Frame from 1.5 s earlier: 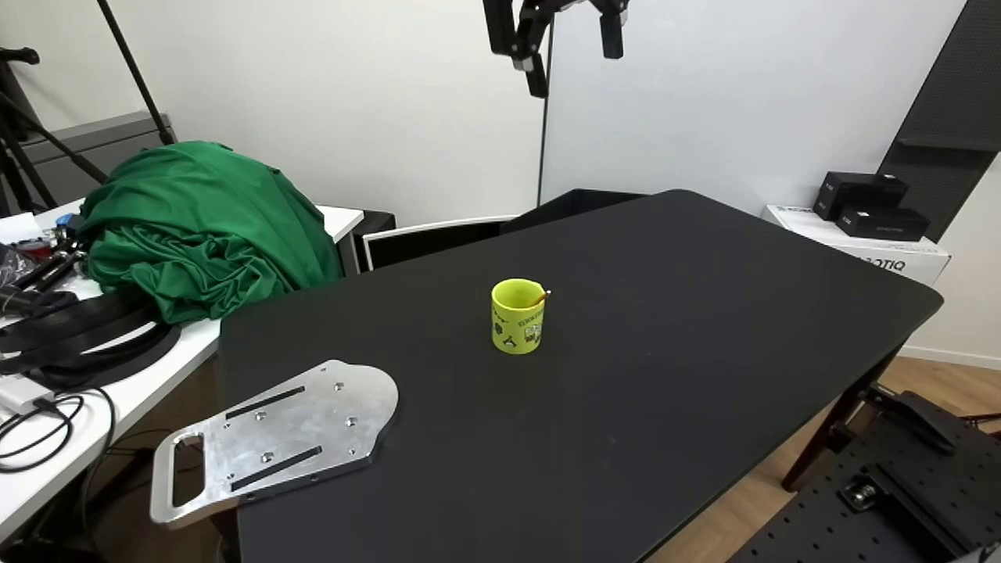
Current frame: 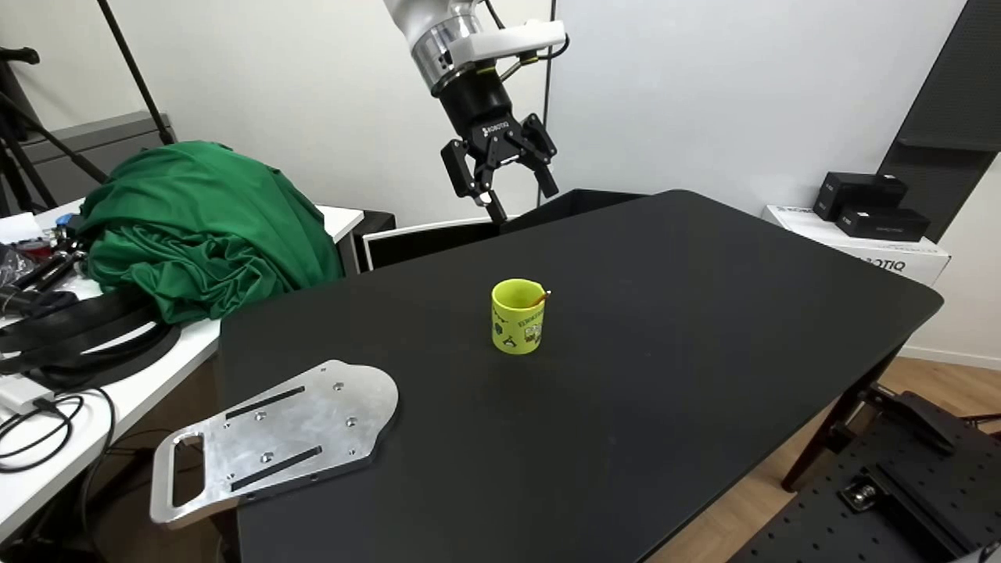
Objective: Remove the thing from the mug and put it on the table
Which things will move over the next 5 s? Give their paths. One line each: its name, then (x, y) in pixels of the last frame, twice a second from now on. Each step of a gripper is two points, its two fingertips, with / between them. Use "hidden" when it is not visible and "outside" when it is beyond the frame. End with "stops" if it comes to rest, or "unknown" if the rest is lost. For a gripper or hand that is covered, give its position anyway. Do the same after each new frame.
gripper: (549, 197)/(502, 221) (547, 210)/(501, 233) (545, 235)/(502, 259) (550, 249)/(507, 274) (554, 263)/(512, 289) (557, 276)/(515, 301) (561, 282)/(519, 305) (566, 283)/(522, 305) (570, 287)/(526, 308) (565, 300)/(537, 313) (554, 306)/(550, 309)

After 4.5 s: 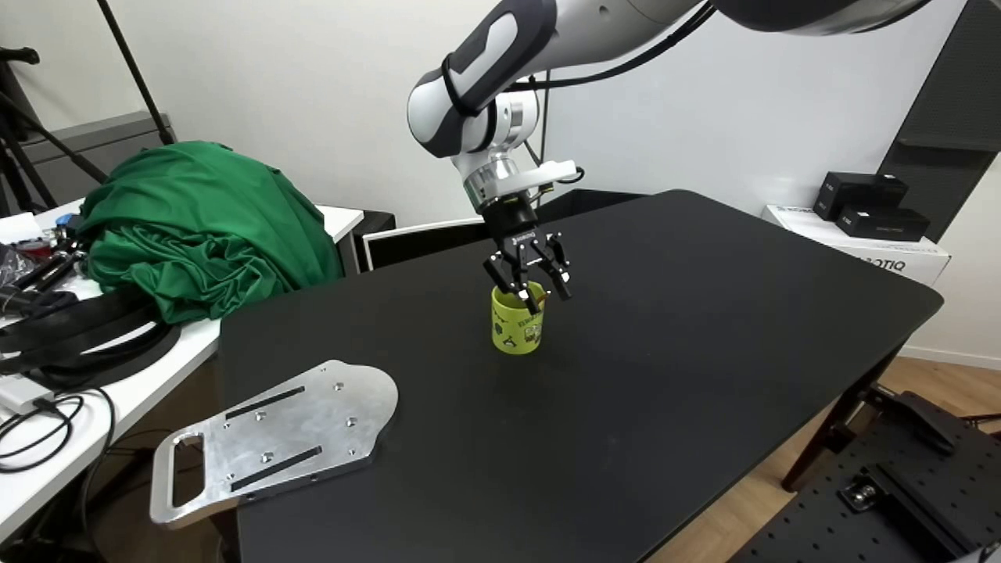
orange pencil: (527, 311) (527, 311) (524, 305) (533, 251) (549, 189) (583, 209) (601, 253) hidden hidden (623, 316) (623, 316)
gripper: (566, 299)/(536, 313) (555, 306)/(549, 309) (553, 296)/(548, 298) (551, 235)/(546, 236) (579, 178)/(574, 179) (613, 209)/(609, 210) (619, 271)/(614, 271) (628, 303)/(623, 303) (628, 317)/(623, 317) (648, 314)/(616, 314) (657, 309)/(608, 310)

